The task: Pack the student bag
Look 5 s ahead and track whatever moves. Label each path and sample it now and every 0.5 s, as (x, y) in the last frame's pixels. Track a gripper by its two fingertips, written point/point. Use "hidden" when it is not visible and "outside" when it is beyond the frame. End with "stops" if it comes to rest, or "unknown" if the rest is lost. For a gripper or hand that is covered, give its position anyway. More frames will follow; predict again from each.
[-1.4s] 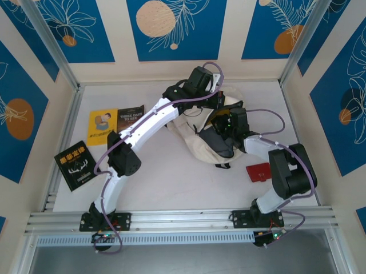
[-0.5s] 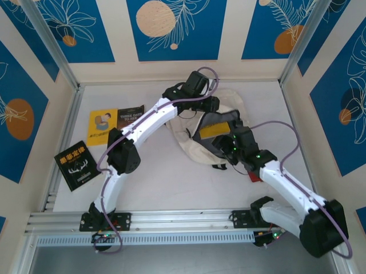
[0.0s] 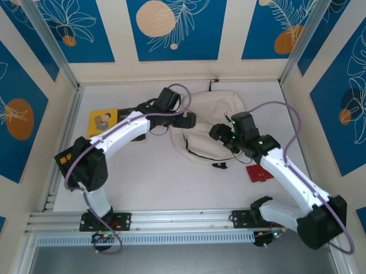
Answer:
brown Three Days to See book: (131, 124) (132, 126) (133, 128) (136, 138) (142, 159) (142, 159) (143, 159) (152, 163) (156, 165) stops
robot's left gripper: (172, 119)/(192, 121) (133, 133)/(151, 128) (134, 134)/(151, 130) (140, 152)/(156, 147) (140, 160)/(157, 151) (117, 154)/(135, 145) (114, 164)/(132, 155) (112, 164)/(131, 155) (123, 165)/(139, 157) (129, 166)/(143, 159) (138, 170)/(148, 166)
robot's right gripper: (213, 133)/(225, 141) (192, 135)/(205, 142) (190, 136)/(204, 143) (192, 137)/(206, 144) (183, 139)/(198, 145) (156, 154)/(167, 156) (156, 162)/(164, 162) (167, 169)/(174, 169) (170, 166)/(177, 166) (172, 166)/(174, 166) (172, 167)/(173, 167)

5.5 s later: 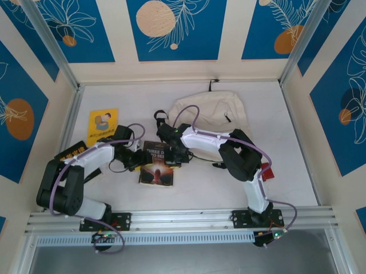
brown Three Days to See book: (157, 164) (157, 162) (149, 153) (140, 129) (141, 106) (144, 100) (151, 105) (158, 110) (208, 109) (246, 119) (245, 124)
robot's left gripper: (144, 167)/(152, 164) (151, 164)/(153, 162) (138, 157)/(139, 157) (136, 132)/(137, 131) (138, 111)/(138, 109) (141, 106)/(141, 104) (143, 106)/(143, 105) (141, 120)/(146, 110) (151, 137)/(167, 130) (198, 133)/(212, 135) (198, 123)/(211, 125)
robot's right gripper: (173, 167)/(174, 167) (172, 167)/(175, 167) (167, 156)/(177, 156) (176, 138)/(188, 144) (173, 120)/(177, 132) (160, 108)/(160, 121) (158, 111)/(158, 118) (169, 116)/(169, 118) (212, 118)/(213, 119) (247, 127)/(248, 128) (246, 131)/(248, 133)

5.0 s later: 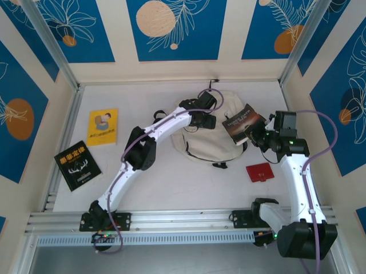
cream backpack: (209, 126) (190, 127) (180, 125) (180, 125) (180, 125) (180, 126) stops
brown Three Days to See book: (245, 124) (243, 127) (242, 127) (245, 131) (245, 132) (244, 132) (231, 135) (211, 139) (196, 136) (188, 134) hidden
robot's left gripper: (197, 123)/(210, 125) (173, 128)/(185, 128) (168, 124)/(183, 125) (194, 135)/(208, 139) (199, 142)/(206, 145) (201, 135)/(202, 136) (196, 115)/(196, 115) (197, 112)/(197, 112) (200, 113)/(200, 113) stops
robot's right gripper: (246, 131)/(247, 133) (245, 134)/(246, 135) (245, 134)/(246, 135) (246, 138)/(247, 139) (246, 139)/(248, 140) (247, 140)/(248, 141) (234, 144)/(235, 145) (217, 152)/(219, 153) (205, 141)/(206, 142) (197, 139)/(198, 141) (191, 133)/(192, 134)

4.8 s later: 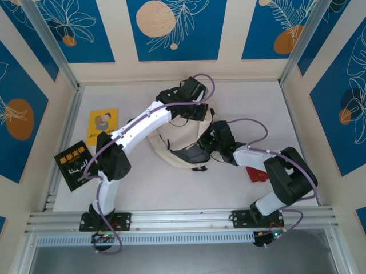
black book with gold title: (78, 166) (78, 166) (78, 166) (78, 166) (78, 166) (78, 166) (78, 166) (79, 165) (92, 165) (107, 167) (123, 168)
robot's left gripper: (202, 115)/(203, 115) (201, 114)/(201, 114) (199, 112)/(199, 112) (199, 111)/(199, 111) (169, 121)/(188, 121) (114, 139)/(135, 133) (95, 164)/(113, 151) (88, 168)/(104, 154) (92, 168)/(108, 155) (109, 166)/(124, 154) (137, 169)/(154, 161)
robot's right gripper: (194, 136)/(195, 138) (187, 130)/(188, 131) (186, 130)/(190, 141) (199, 139)/(202, 148) (226, 123)/(235, 138) (209, 130)/(222, 141) (197, 131)/(211, 141) (195, 132)/(209, 142) stops

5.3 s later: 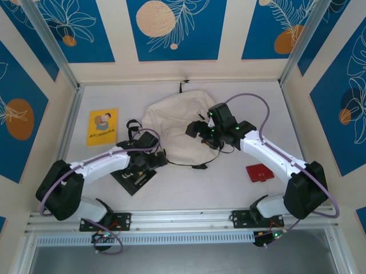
black book with gold title: (132, 170) (132, 170) (132, 170) (133, 169) (134, 168) (135, 166) (137, 160) (136, 159) (134, 153) (130, 131) (153, 109)
robot's left gripper: (143, 171)/(162, 164) (115, 167)/(132, 155) (112, 184)/(126, 173) (119, 183)/(131, 172) (121, 185)/(133, 172) (125, 176)/(136, 164) (131, 167)/(139, 155) (128, 168)/(134, 161) (124, 164)/(125, 162) (122, 135)/(123, 134) (154, 111)/(155, 109)
robot's right gripper: (188, 133)/(202, 141) (154, 148)/(164, 147) (141, 157)/(148, 155) (143, 161)/(148, 160) (143, 162)/(148, 161) (145, 160)/(150, 159) (146, 159)/(151, 158) (146, 159)/(151, 158) (145, 154)/(155, 154) (167, 138)/(181, 143) (186, 117)/(194, 129)

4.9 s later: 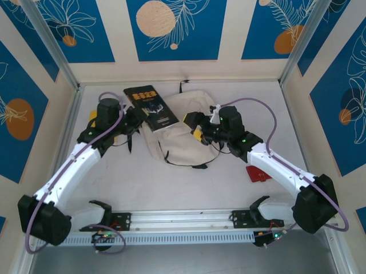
black book with gold title: (151, 108) (160, 111) (169, 114) (175, 116) (179, 118) (183, 121) (208, 111) (244, 118) (254, 124) (253, 125) (252, 126)
robot's left gripper: (145, 116)/(146, 114) (174, 114)/(175, 113) (173, 120)/(174, 118) (173, 123)/(173, 121) (171, 125)/(172, 123) (168, 127)/(173, 119) (165, 108)/(180, 102) (194, 128)/(211, 131) (201, 145)/(215, 149) (198, 145)/(211, 150) (202, 147)/(207, 149)
robot's right gripper: (183, 120)/(192, 131) (200, 121)/(207, 134) (192, 124)/(198, 141) (184, 125)/(186, 141) (183, 125)/(183, 133) (189, 125)/(189, 128) (213, 117)/(215, 119) (247, 123)/(249, 126) (256, 130)/(258, 132) stops

